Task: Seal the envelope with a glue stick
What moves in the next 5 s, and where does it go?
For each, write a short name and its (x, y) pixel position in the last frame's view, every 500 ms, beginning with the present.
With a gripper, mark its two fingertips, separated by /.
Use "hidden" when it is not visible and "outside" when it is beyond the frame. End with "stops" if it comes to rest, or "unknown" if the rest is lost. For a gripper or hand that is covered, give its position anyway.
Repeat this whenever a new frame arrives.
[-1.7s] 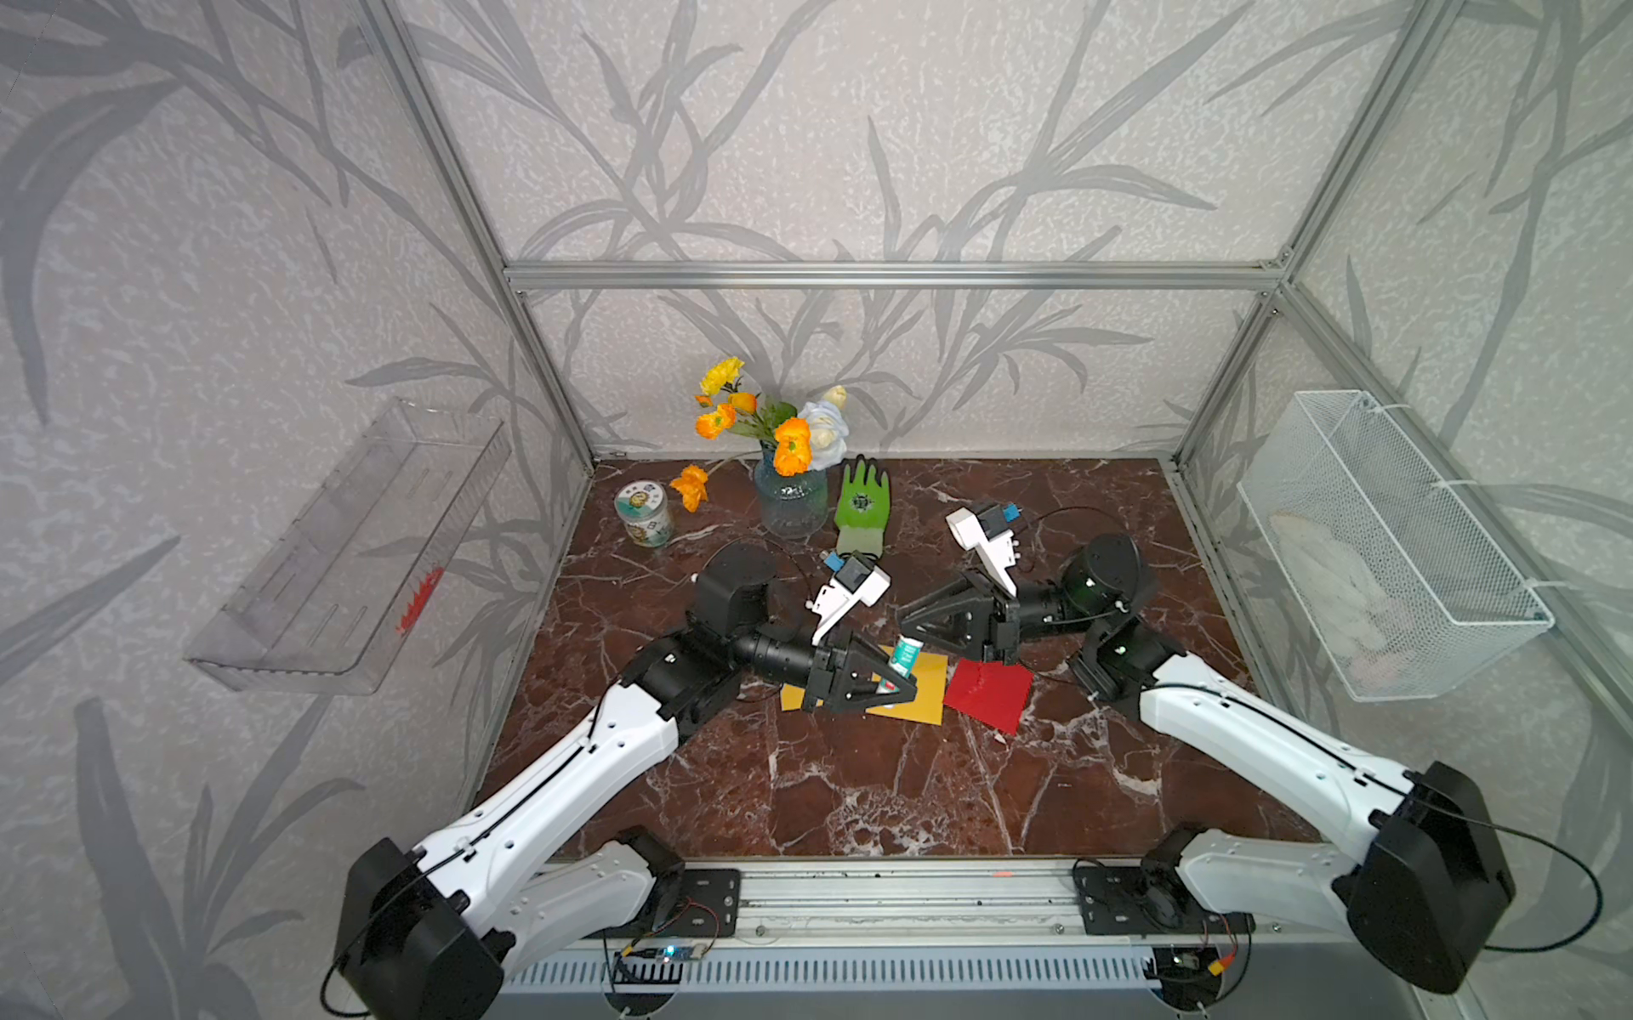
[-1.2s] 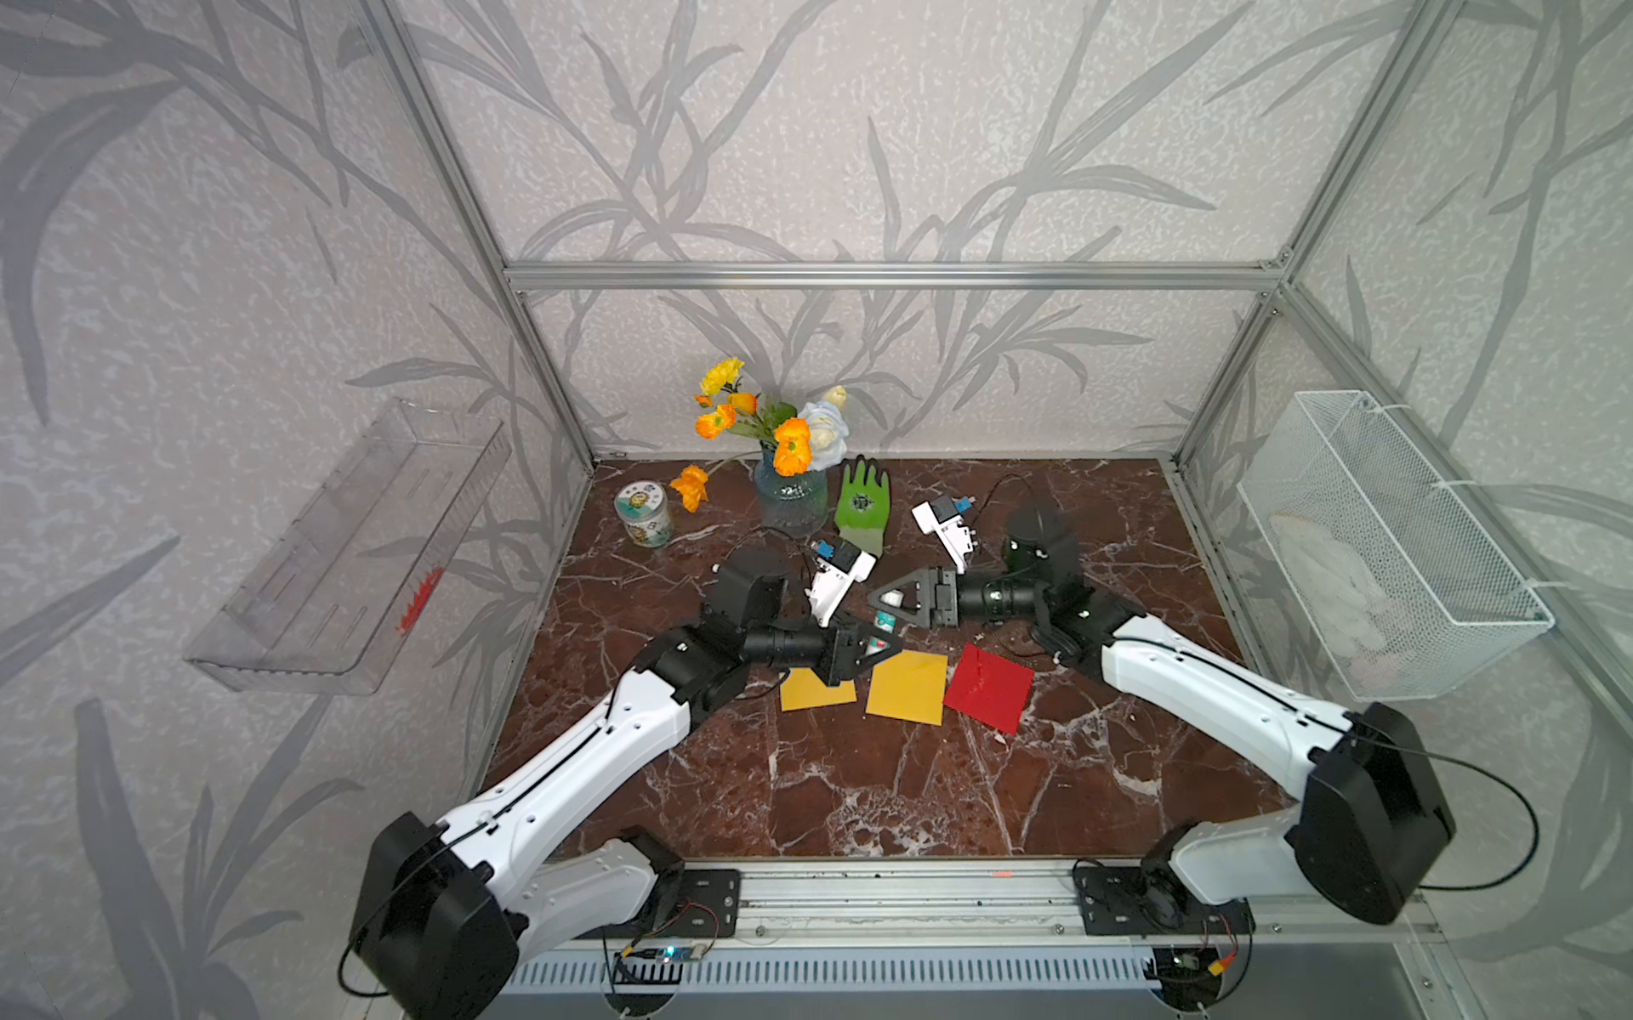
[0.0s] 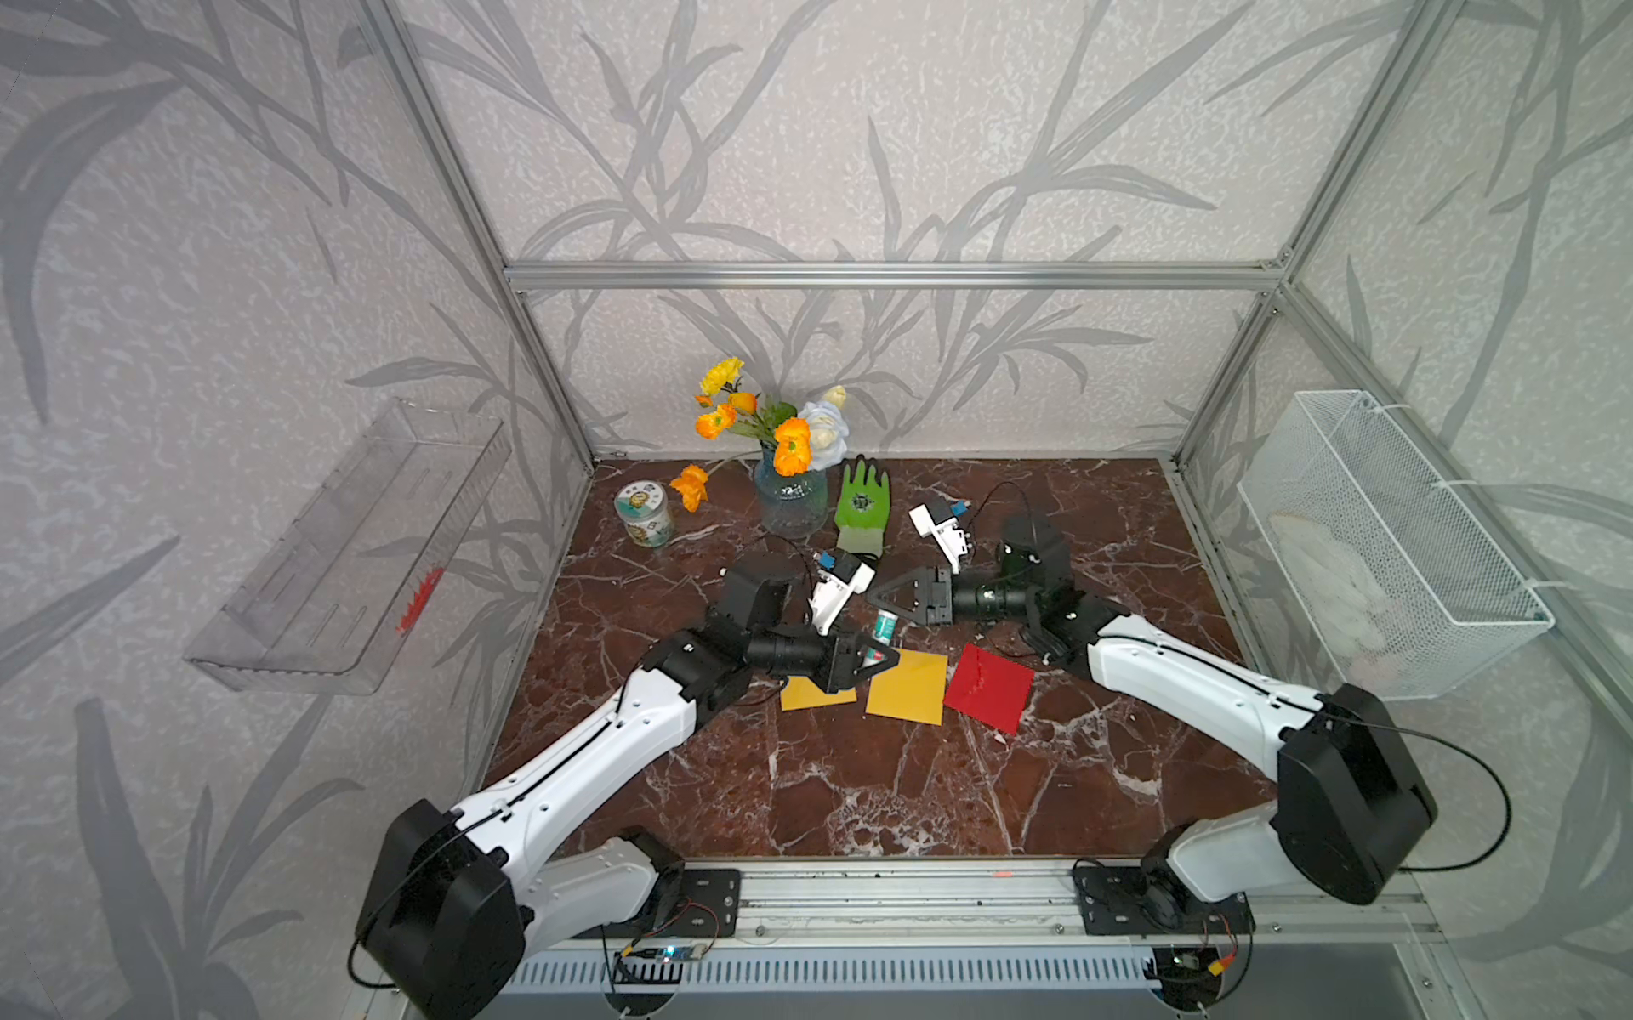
white and teal glue stick: (883, 630) (898, 668) (890, 650) (894, 627) (914, 605) (943, 596) (973, 591) (1000, 589) (1029, 610) stops
robot's left gripper: (890, 655)/(898, 660) (906, 685)/(906, 693) (902, 664)/(905, 672) (897, 635)/(903, 642) (881, 623)/(909, 641) (847, 610)/(877, 606) (855, 617)/(888, 603) (901, 602)/(932, 584) (907, 601)/(935, 591) (906, 618)/(930, 611) (908, 617)/(921, 614)
robot's right gripper: (865, 599)/(869, 600) (901, 637)/(896, 628) (888, 619)/(888, 601) (870, 611)/(871, 607) (878, 606)/(881, 604) (936, 571)/(944, 576) (968, 573)/(977, 581) (1000, 564)/(1009, 571) (1030, 589)/(1039, 596) stops

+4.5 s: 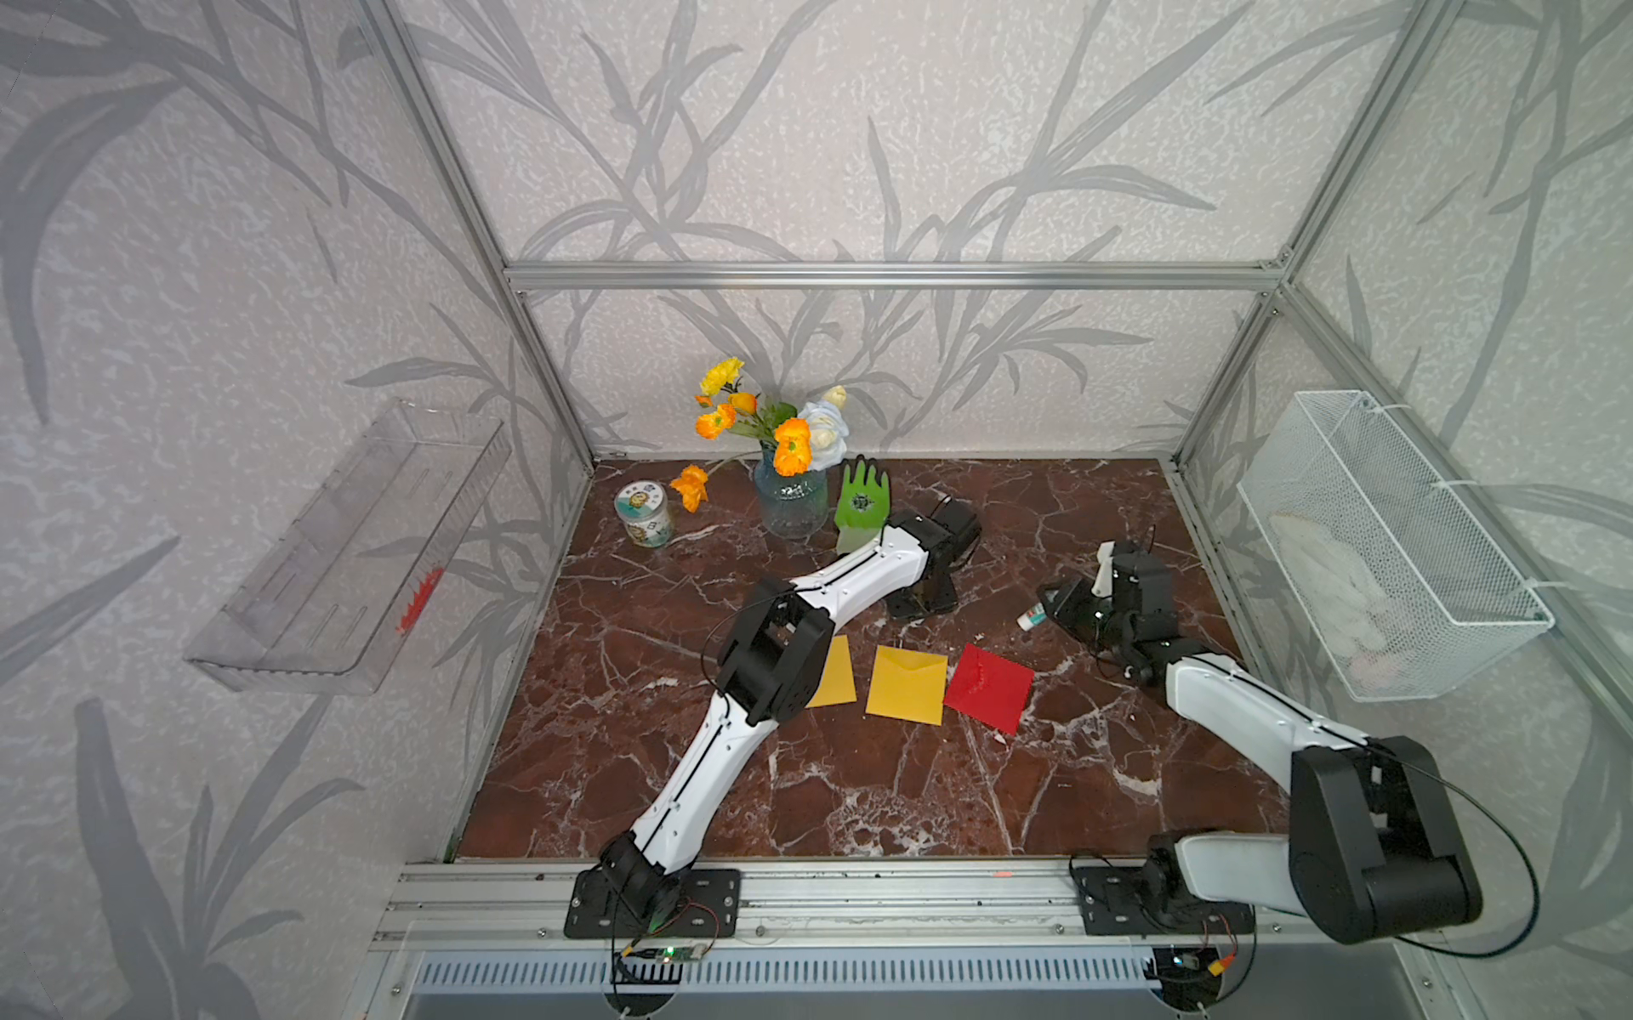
white and teal glue stick: (1038, 612) (1037, 615) (1036, 618) (1036, 620) (1036, 621) (1022, 615) (967, 605) (930, 603) (921, 604) hidden hidden
robot's left gripper: (906, 617)/(932, 610) (907, 618)/(921, 614) (932, 622)/(943, 619) (924, 618)/(933, 611) (920, 625)/(936, 612) (908, 632)/(934, 613) (866, 596)/(903, 575) (824, 617)/(861, 600) stops
robot's right gripper: (1040, 590)/(1049, 598) (1039, 594)/(1048, 602) (1036, 595)/(1045, 603) (1035, 600)/(1043, 607) (1035, 598)/(1043, 606) (1025, 596)/(1034, 602) (949, 578)/(960, 577) (914, 566)/(925, 565) (915, 580)/(927, 580) (896, 598)/(908, 595) (896, 624)/(908, 618)

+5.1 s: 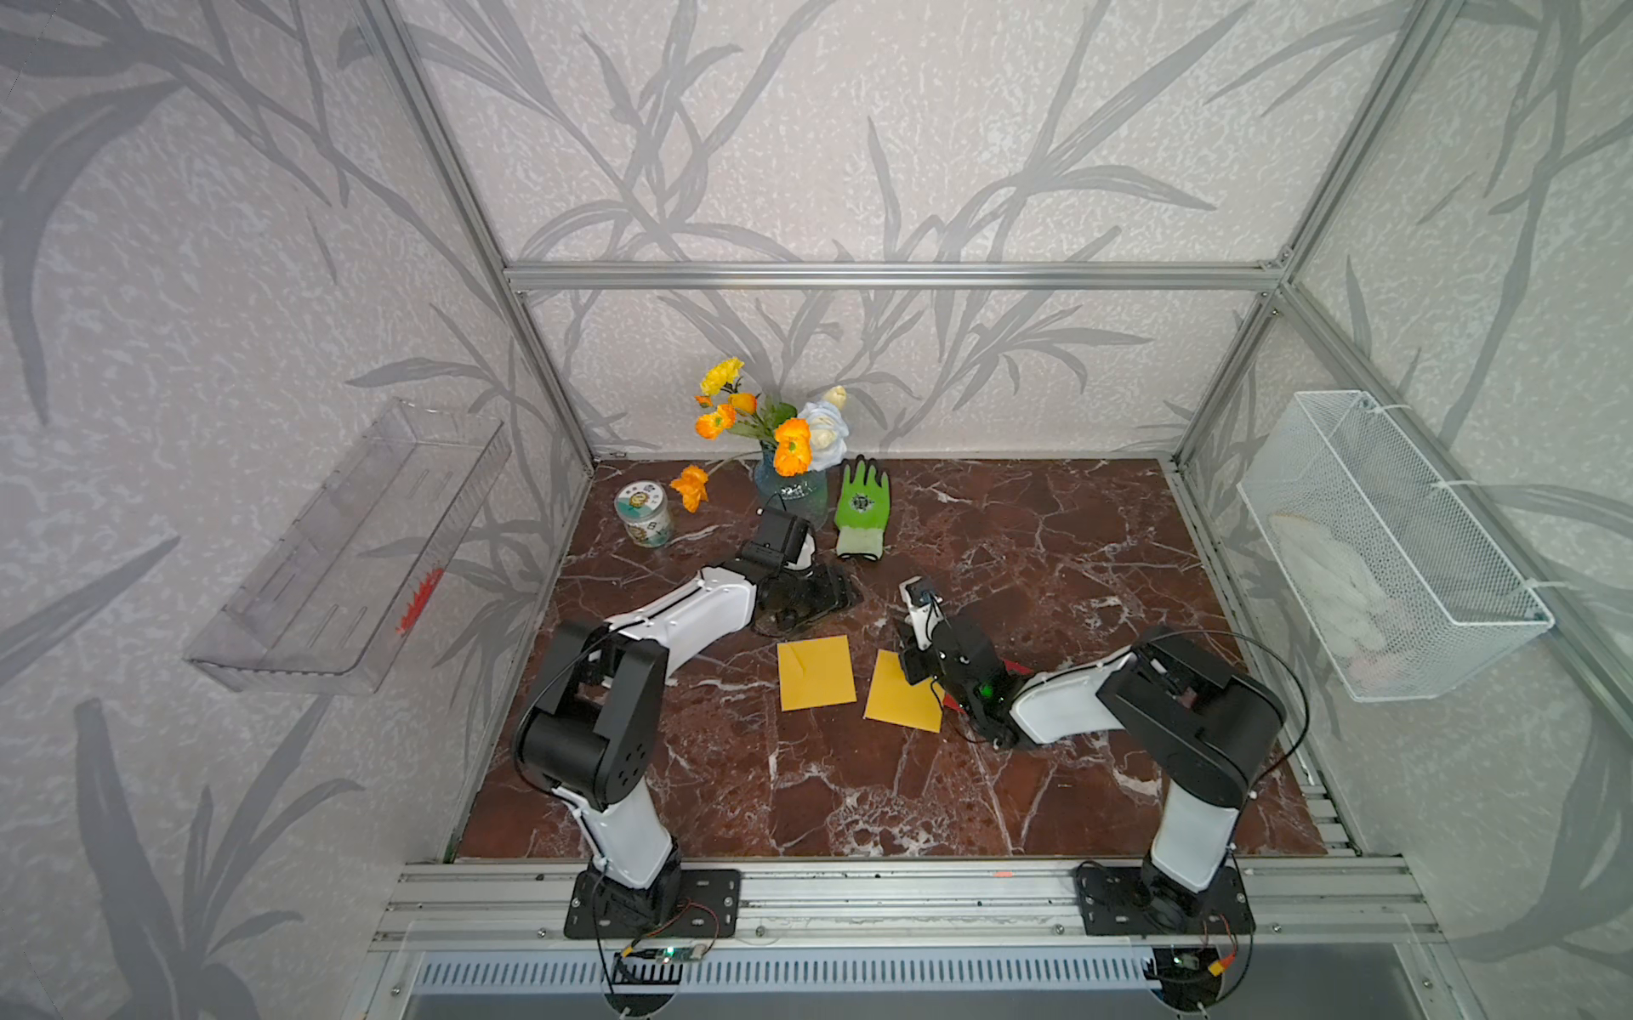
robot's left gripper: (824, 615)/(860, 597) (852, 613)/(891, 604) (857, 627)/(892, 619) (864, 613)/(892, 601) (863, 623)/(884, 615) (867, 617)/(879, 613) (873, 621)/(884, 619) (874, 621)/(887, 619) (843, 611)/(878, 595) (839, 610)/(870, 590) (819, 621)/(853, 602)
robot's right gripper: (894, 624)/(907, 618) (883, 629)/(894, 621) (876, 631)/(887, 622) (868, 630)/(878, 621) (864, 630)/(874, 620) (862, 628)/(872, 619) (864, 629)/(874, 620) (866, 629)/(876, 620) (864, 627)/(874, 619) (905, 575)/(916, 572) (1029, 617)/(1043, 618)

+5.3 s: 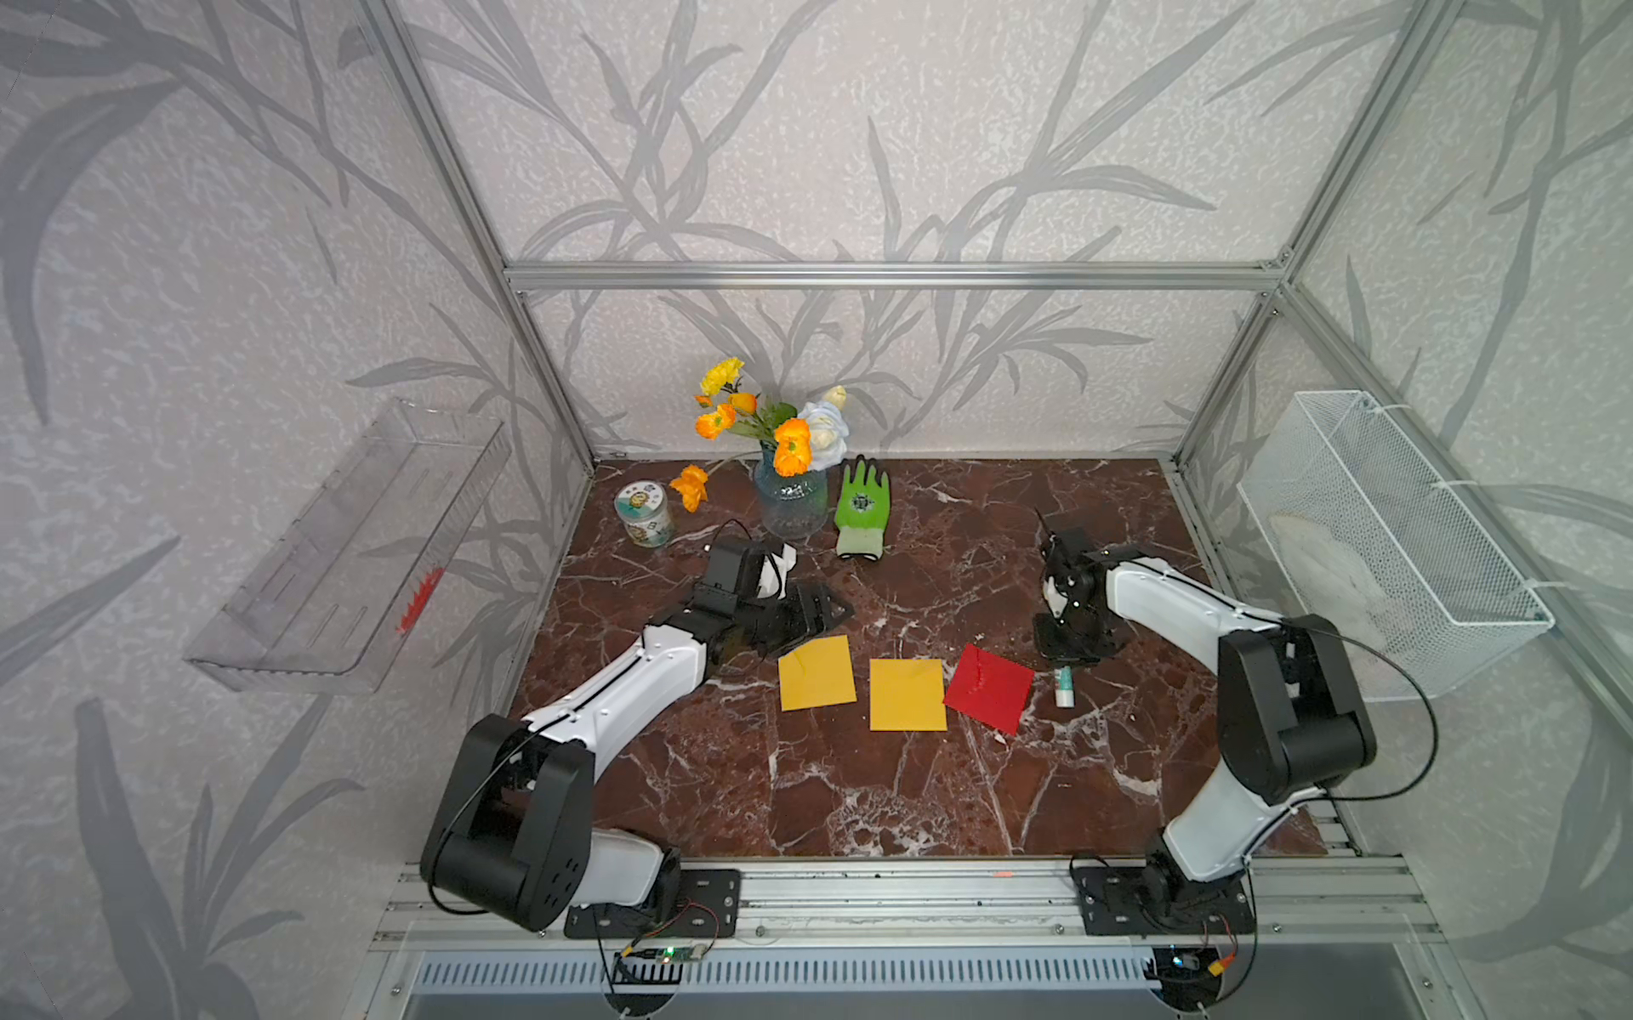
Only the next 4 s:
robot's left gripper: (816, 629)/(850, 610) (807, 631)/(843, 611) (794, 632)/(834, 614) (697, 592)/(761, 576) (626, 596)/(690, 583) stops
robot's right gripper: (1048, 666)/(1063, 666) (1046, 679)/(1072, 679) (1047, 660)/(1087, 659) (1075, 613)/(1141, 615) (1100, 593)/(1171, 603) (1071, 606)/(1136, 608) (1059, 591)/(1121, 590) (1052, 595)/(1114, 591) unknown

